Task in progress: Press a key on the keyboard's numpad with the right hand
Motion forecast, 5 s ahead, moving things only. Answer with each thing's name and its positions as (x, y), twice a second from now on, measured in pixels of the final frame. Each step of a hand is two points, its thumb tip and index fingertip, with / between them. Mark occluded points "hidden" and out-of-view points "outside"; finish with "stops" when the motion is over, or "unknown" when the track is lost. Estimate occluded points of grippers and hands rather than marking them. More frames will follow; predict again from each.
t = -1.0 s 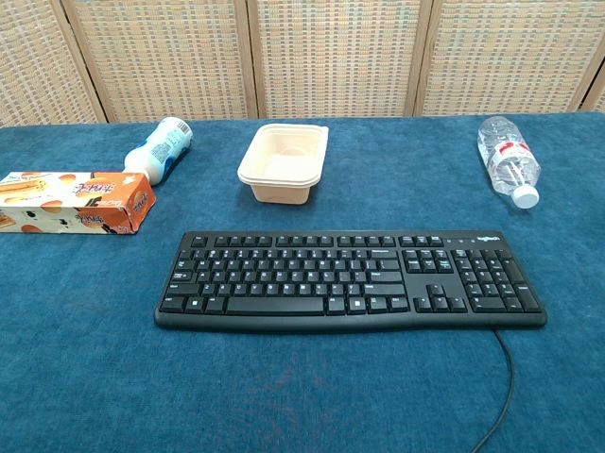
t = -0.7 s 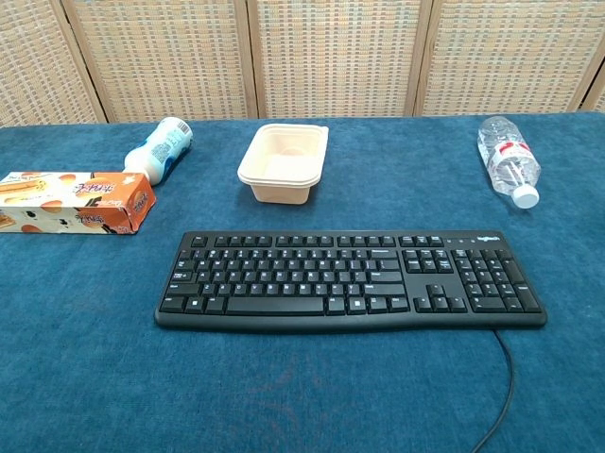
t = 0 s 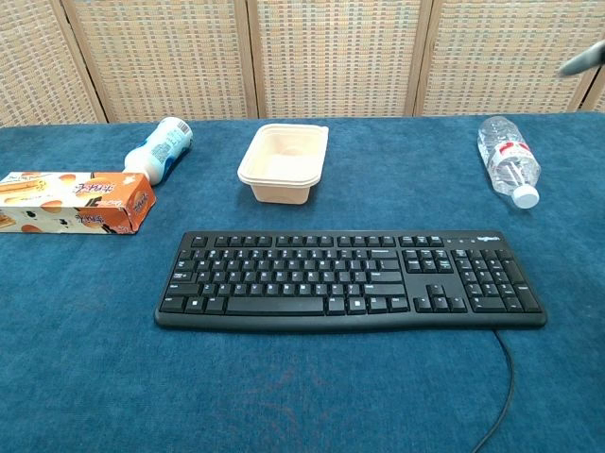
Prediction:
right robot hand: (603, 80)/(560, 73) (494, 191)/(438, 193) (505, 235)/(455, 239) (528, 239)/(480, 245) (532, 242)/(486, 249) (526, 241)/(483, 248) (522, 244)/(481, 252) (518, 247)/(480, 255) (516, 246)/(481, 255) (521, 155)/(470, 164) outside

